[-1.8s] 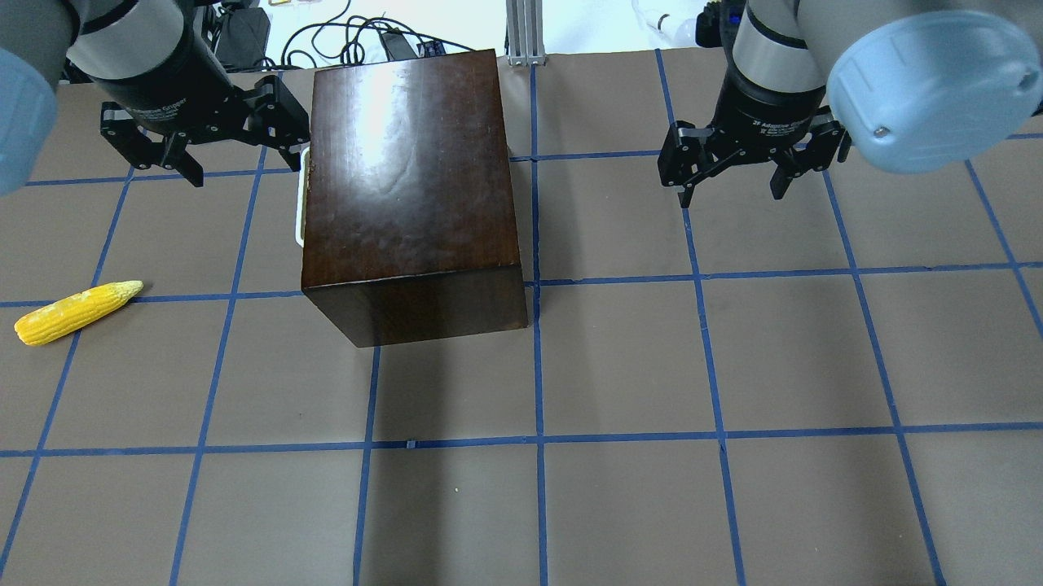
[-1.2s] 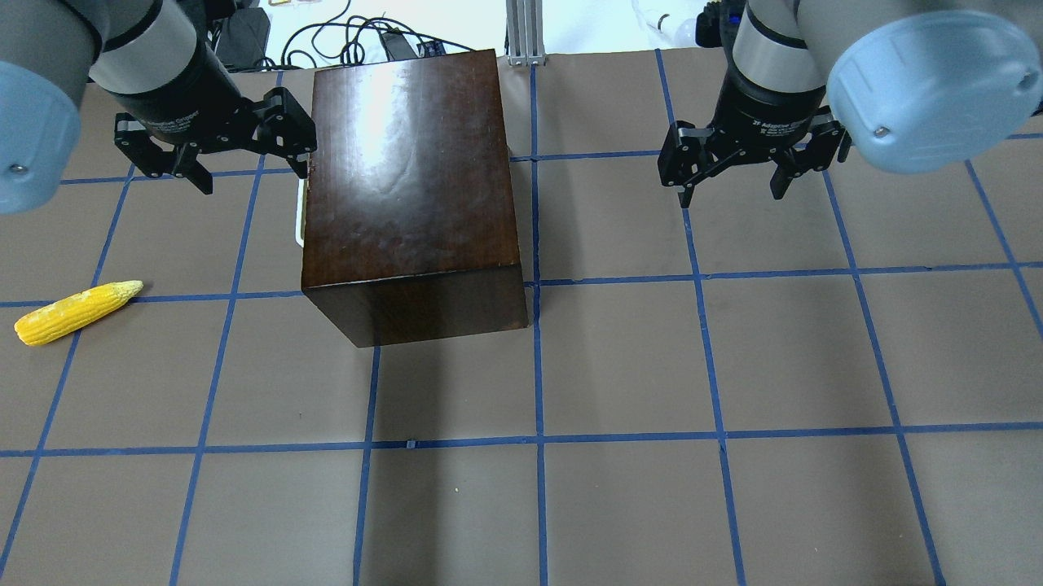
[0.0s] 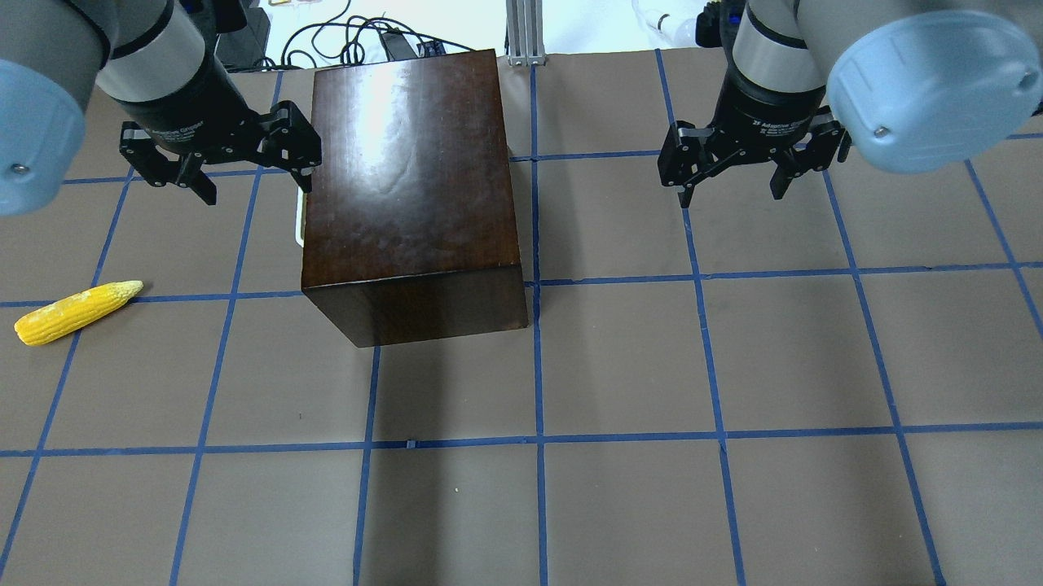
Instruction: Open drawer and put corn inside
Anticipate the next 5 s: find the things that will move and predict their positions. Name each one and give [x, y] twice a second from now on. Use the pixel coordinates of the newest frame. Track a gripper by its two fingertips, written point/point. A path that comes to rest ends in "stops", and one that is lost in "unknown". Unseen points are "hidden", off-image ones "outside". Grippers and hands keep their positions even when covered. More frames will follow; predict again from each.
wooden drawer with white handle: [399, 202] [399, 202] [399, 202] [399, 202] [399, 202] [399, 202] [399, 202] [399, 202] [393, 202] [386, 202] [369, 202]
robot's left gripper: [219, 197]/[305, 185] [215, 183]/[299, 178] [191, 175]/[262, 164] [214, 183]/[273, 173] [237, 197]/[291, 187] [250, 203]/[302, 192] [253, 206]/[304, 195] [253, 209]/[304, 197] [256, 211]/[306, 199] [253, 212]/[302, 198] [227, 212]/[275, 196]

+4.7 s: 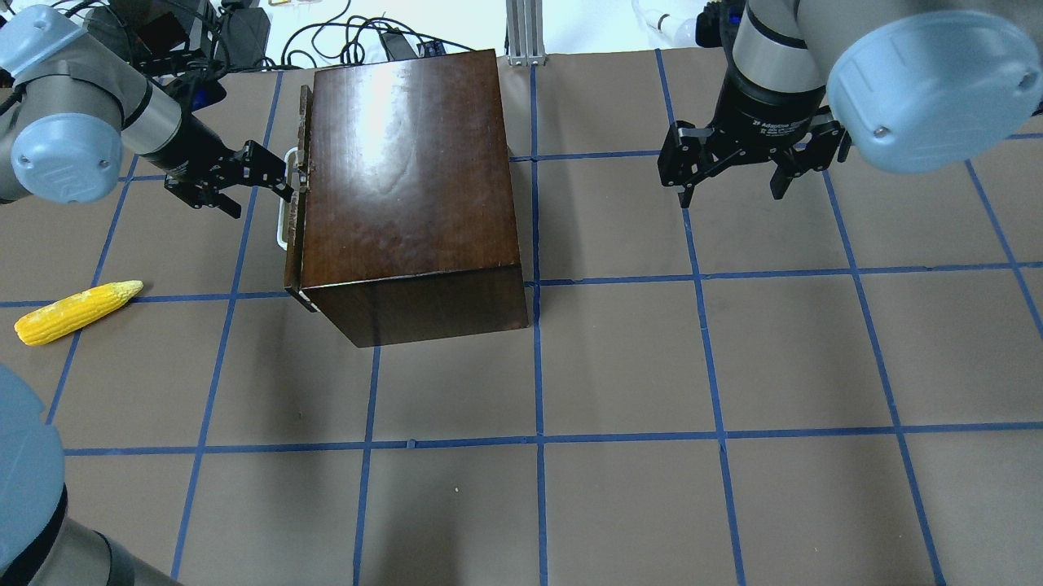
wooden drawer with white handle: [383, 202] [360, 203] [341, 204] [327, 206] stops
robot's left gripper: [241, 212]/[290, 197] [218, 212]/[265, 195] [200, 216]/[246, 198] [187, 220]/[233, 201] [163, 225]/[209, 205] [98, 228]/[151, 218] [3, 265]/[50, 276] [20, 275]/[52, 302] [49, 291]/[70, 326] [64, 302]/[78, 331] [72, 308]/[77, 322]

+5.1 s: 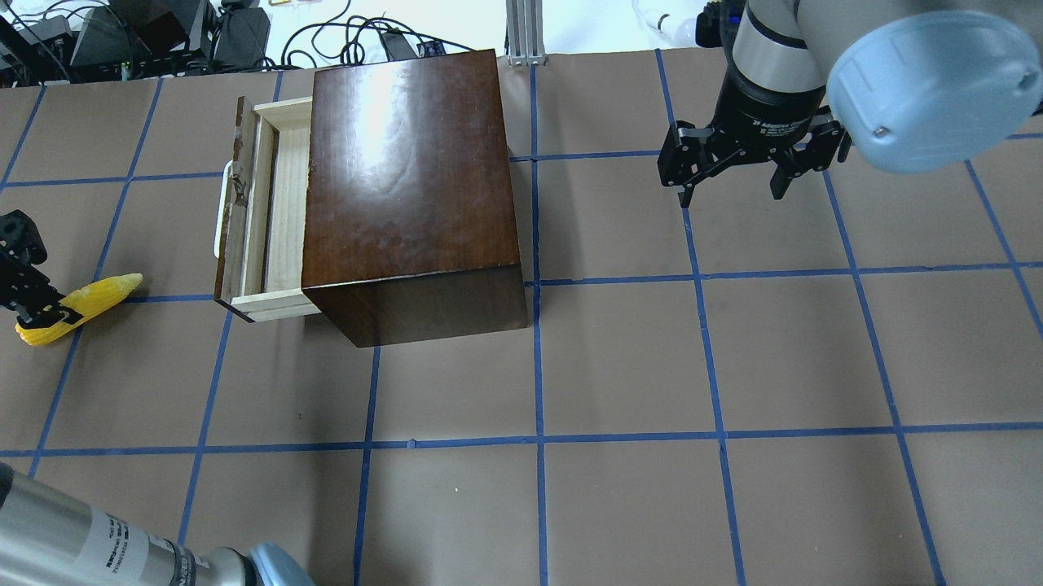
yellow corn cob: [77, 309] [94, 264] [117, 218] [147, 179] [182, 163] [215, 167] [247, 172] [258, 180] [288, 214] stops
robot's left gripper: [72, 307]/[77, 318] [84, 265]/[91, 276] [118, 222]/[126, 230] [135, 178]/[146, 185] [179, 168]/[193, 171] [211, 170]/[227, 169] [246, 174]/[262, 169] [235, 177]/[277, 166] [207, 163]/[275, 147] [189, 135]/[264, 124] [233, 141]/[312, 135]

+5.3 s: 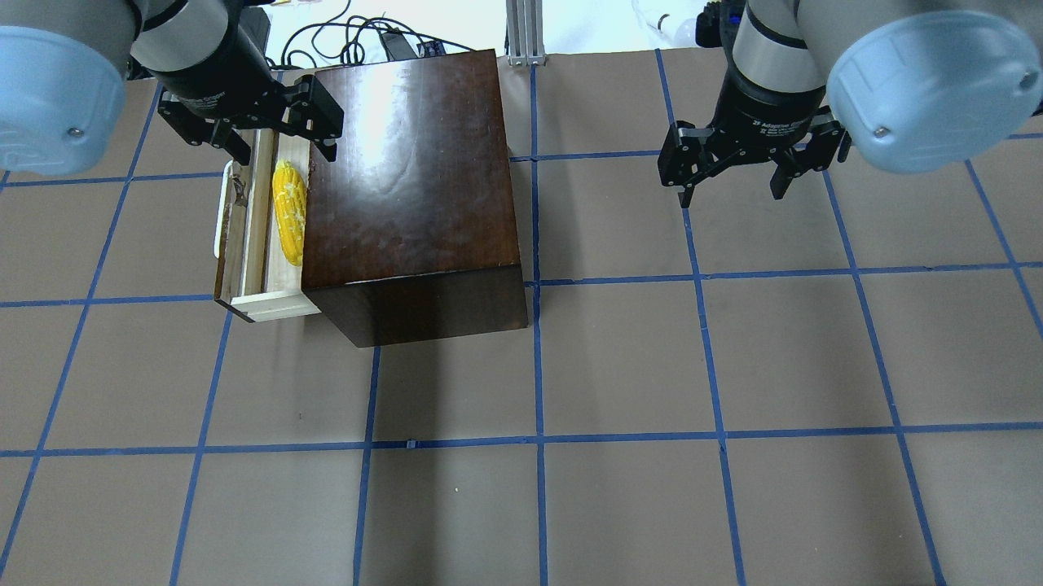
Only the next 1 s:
robot's left gripper: [251, 157]/[330, 153] [225, 157]/[307, 157] [223, 156]/[305, 154]

